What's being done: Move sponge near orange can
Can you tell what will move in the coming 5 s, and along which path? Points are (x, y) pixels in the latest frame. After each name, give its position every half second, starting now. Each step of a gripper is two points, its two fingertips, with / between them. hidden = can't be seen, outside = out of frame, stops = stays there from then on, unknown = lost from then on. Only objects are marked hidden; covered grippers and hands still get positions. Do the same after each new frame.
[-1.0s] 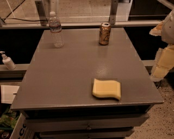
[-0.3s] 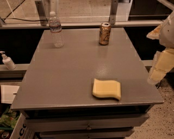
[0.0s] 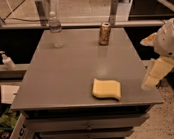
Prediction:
yellow sponge: (107, 89) (107, 89) (107, 89) (107, 89) (107, 89) (103, 87) (106, 83) (112, 77) (118, 69) (124, 62) (128, 54)
robot gripper: (141, 43)/(144, 88) (128, 50)/(133, 95) (117, 56)/(123, 99) (116, 61)/(120, 101) (114, 68)/(117, 102) (111, 76)/(111, 94) (114, 75)/(114, 89) (120, 70)/(119, 82) (126, 63)/(125, 74) (132, 57)/(130, 67) (136, 51)/(133, 59)

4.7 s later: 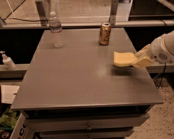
yellow sponge: (126, 59) (129, 52) (127, 47) (123, 43) (120, 42) (119, 42) (117, 43) stops
robot gripper: (134, 55)/(132, 65) (137, 49)/(134, 57) (135, 44)/(132, 52) (130, 41)/(128, 48) (128, 40)/(125, 46) (126, 40)/(124, 46) (125, 41)/(122, 47) (125, 40)/(121, 50) (126, 37)/(119, 55) (133, 36)/(124, 56) (145, 35)/(131, 59)

